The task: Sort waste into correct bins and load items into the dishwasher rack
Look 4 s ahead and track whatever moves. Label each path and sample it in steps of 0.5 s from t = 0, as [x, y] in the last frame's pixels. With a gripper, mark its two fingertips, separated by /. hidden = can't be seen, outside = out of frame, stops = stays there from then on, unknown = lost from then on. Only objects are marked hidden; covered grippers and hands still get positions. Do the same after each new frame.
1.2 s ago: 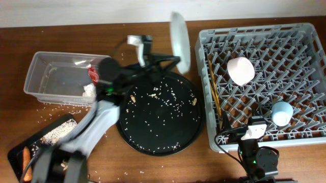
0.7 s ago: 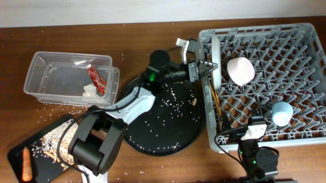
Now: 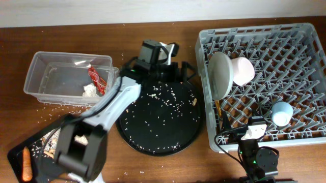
robot's left gripper: [179, 72]/[197, 72] [114, 77]/[141, 77] [92, 93]/[122, 90] [83, 78]/[116, 84] [92, 110]/[121, 116] [99, 114]/[126, 121] stops

